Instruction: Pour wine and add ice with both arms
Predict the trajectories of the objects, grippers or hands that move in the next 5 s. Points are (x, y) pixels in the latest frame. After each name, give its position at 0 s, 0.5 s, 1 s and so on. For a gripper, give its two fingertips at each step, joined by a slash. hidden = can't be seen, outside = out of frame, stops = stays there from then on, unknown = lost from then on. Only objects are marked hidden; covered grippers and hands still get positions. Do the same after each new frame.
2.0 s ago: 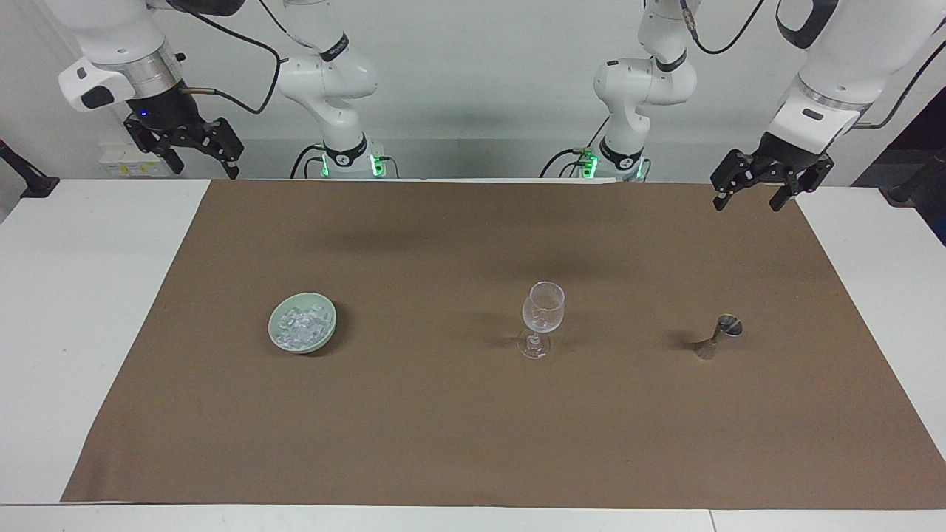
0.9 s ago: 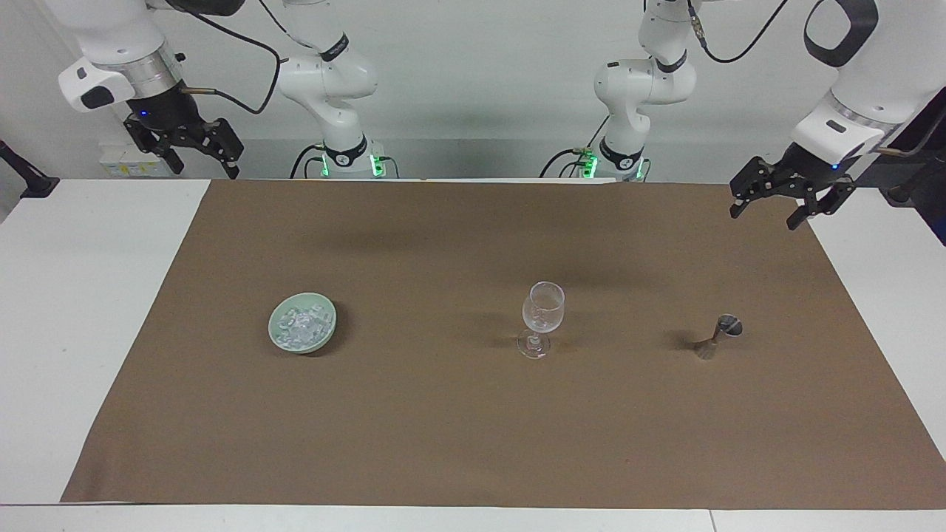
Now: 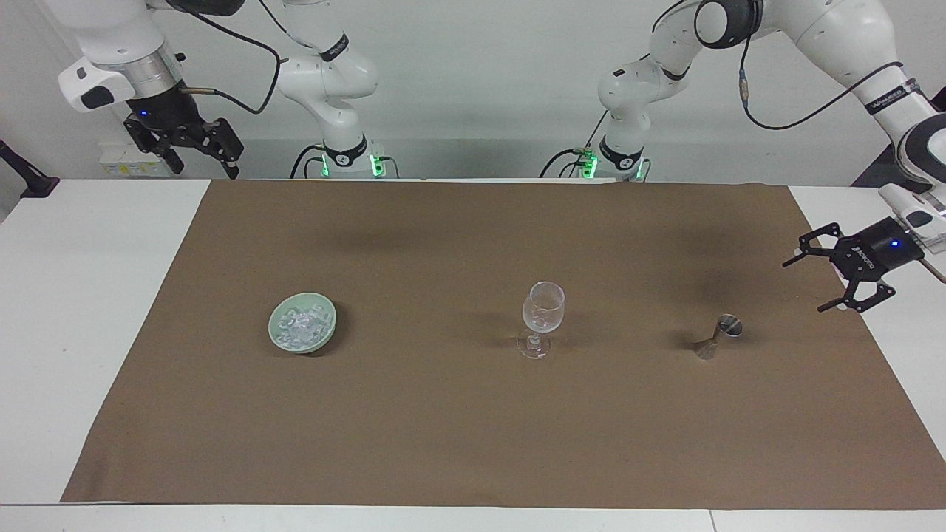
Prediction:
robot's left gripper: (785, 265)/(818, 306) (766, 298)/(792, 338) (738, 311)/(759, 350) (726, 316)/(746, 355) (714, 319)/(733, 359) (710, 324)/(726, 356) (709, 326)/(722, 353) (708, 329)/(719, 352) (709, 332)/(716, 348) (710, 335)/(714, 345) (707, 327)/(712, 337)

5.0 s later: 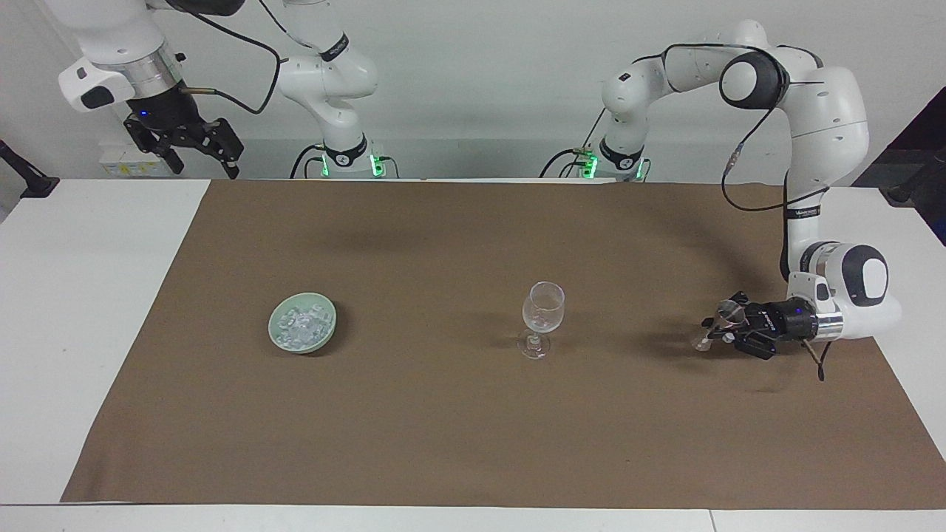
metal jigger: (717, 325) (656, 308) (615, 305) (611, 296) (606, 294) (598, 294) (583, 293) (583, 294) (582, 292) (588, 290) (592, 289)
robot's left gripper: (707, 325)/(712, 335) (652, 307)/(654, 316) (607, 304)/(608, 314) (605, 296)/(605, 306) (598, 295)/(598, 305) (591, 295)/(591, 306) (576, 293)/(576, 303) (578, 294)/(578, 304) (578, 292)/(578, 303) (586, 290)/(587, 300) (588, 287)/(589, 297)

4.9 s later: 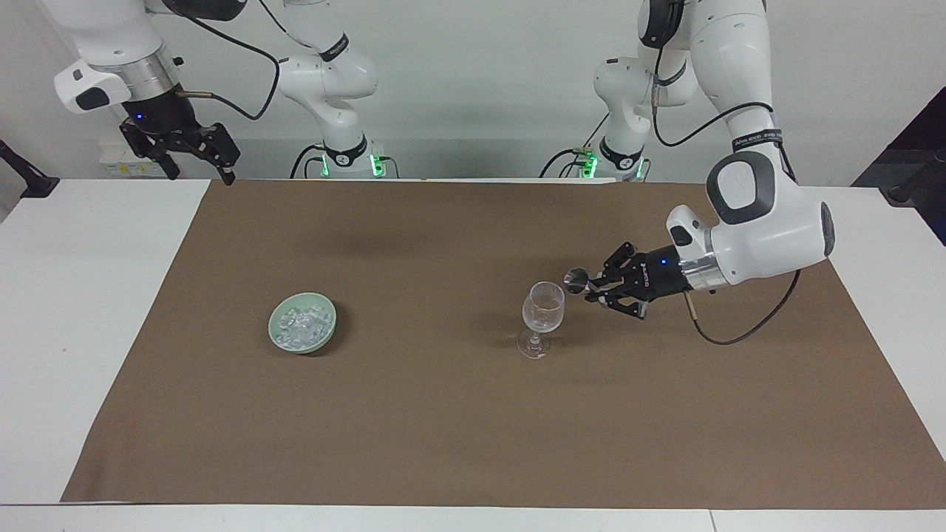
metal jigger: (593, 290) (588, 288) (587, 291) (587, 288) (589, 289) (591, 291) (591, 290) (589, 287) (592, 287) (590, 287) (631, 296)
robot's left gripper: (589, 287)/(590, 298) (584, 286)/(585, 297) (582, 289)/(584, 300) (582, 286)/(584, 296) (586, 287)/(589, 297) (590, 287)/(594, 298) (586, 285)/(589, 295) (587, 285)/(590, 295) (593, 286)/(596, 295) (590, 286)/(592, 295) (633, 296)/(636, 306)

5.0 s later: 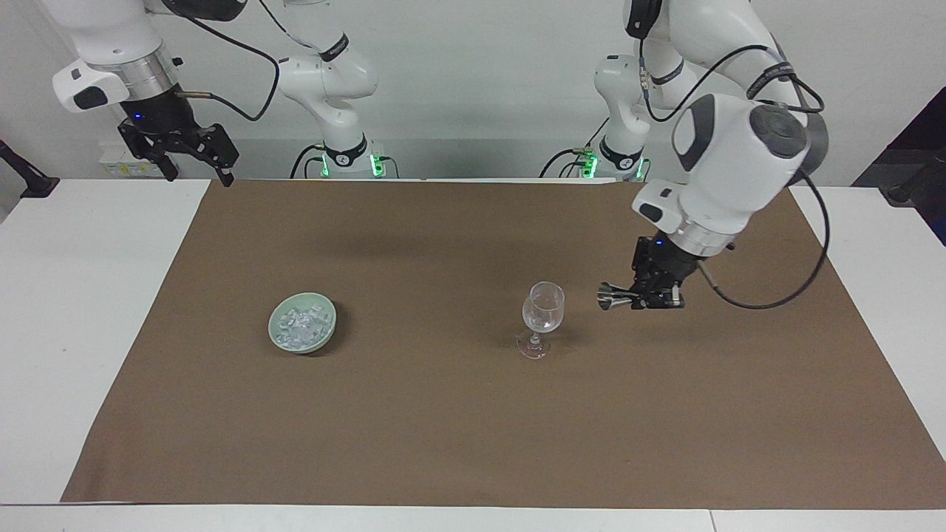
metal jigger: (634, 297) (730, 307) (756, 316) (767, 321) (752, 325) stops
robot's left gripper: (641, 298)/(644, 308) (727, 308)/(731, 318) (750, 321)/(756, 330) (756, 322)/(762, 331) (737, 326)/(742, 335) (737, 326)/(742, 335) (739, 326)/(744, 335) (737, 325)/(741, 334) (736, 325)/(741, 335) (736, 320)/(746, 339) (751, 308)/(767, 338)
robot's right gripper: (176, 177)/(228, 183) (189, 200)/(241, 204) (233, 264)/(284, 261) (255, 294)/(302, 286) (269, 309)/(314, 300) (278, 319)/(321, 307) (283, 326)/(322, 312) (291, 325)/(316, 317) (293, 325)/(315, 318) stops

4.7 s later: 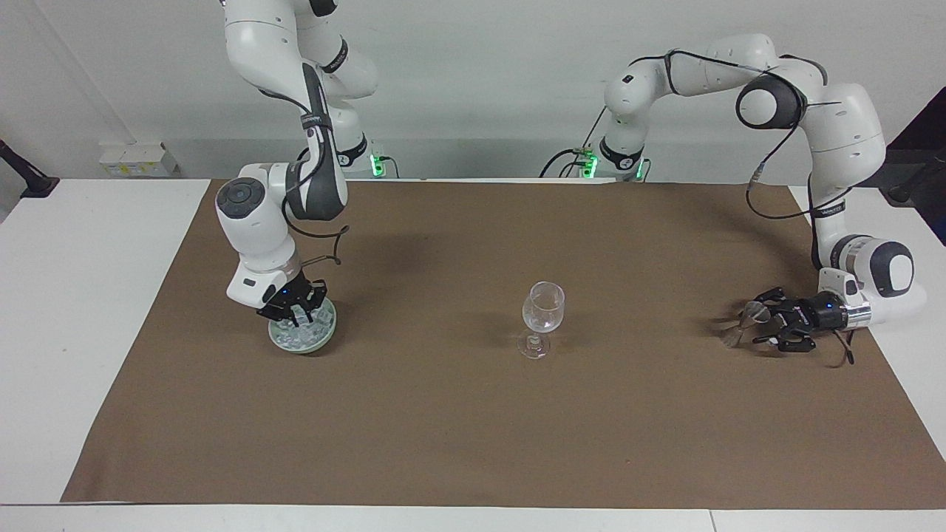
clear ice cube: (301, 319) (294, 313) (287, 306) (285, 297) (350, 285) (427, 271) (484, 262) (514, 275) (538, 285) stops
robot's left gripper: (743, 316)/(755, 339) (767, 298)/(783, 327) (785, 278)/(798, 311) (759, 265)/(777, 297) (726, 242)/(767, 262) (746, 220)/(801, 221) (754, 212)/(804, 207) (750, 213)/(798, 209) (750, 214)/(797, 210) stops
robot's right gripper: (298, 323)/(309, 320) (292, 319)/(303, 315) (279, 307)/(292, 304) (289, 296)/(303, 294) (355, 286)/(368, 286) (425, 272)/(438, 272) (481, 265)/(494, 264) (525, 285)/(538, 284) (535, 289)/(548, 288) stops

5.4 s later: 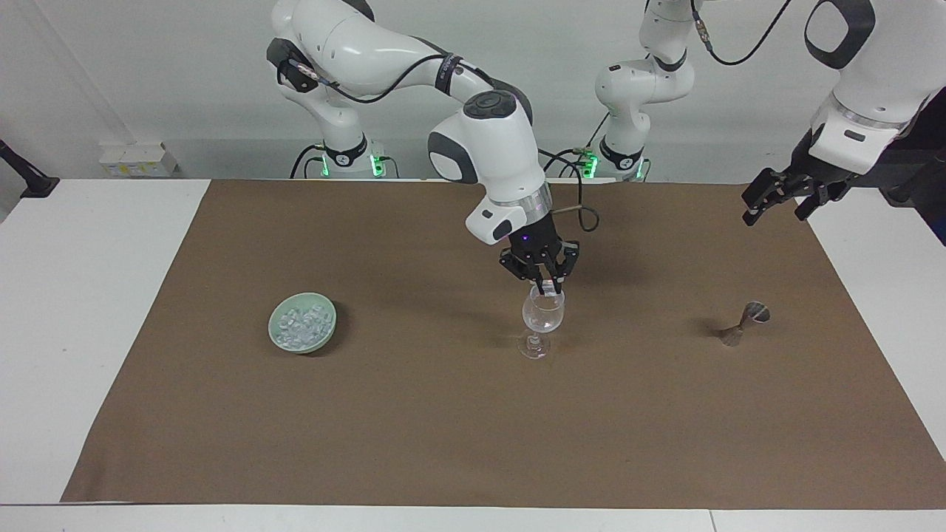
clear ice cube: (548, 288) (548, 291) (547, 293) (550, 294) (548, 301) (544, 315) stops
robot's right gripper: (544, 292)/(557, 291) (544, 295)/(557, 294) (543, 296)/(557, 295) (545, 298)/(558, 297) (542, 299)/(561, 297) (533, 297)/(570, 294) (509, 302)/(560, 299) (422, 326)/(475, 330) (366, 314)/(419, 326) (302, 268)/(354, 282) (243, 232)/(295, 246)

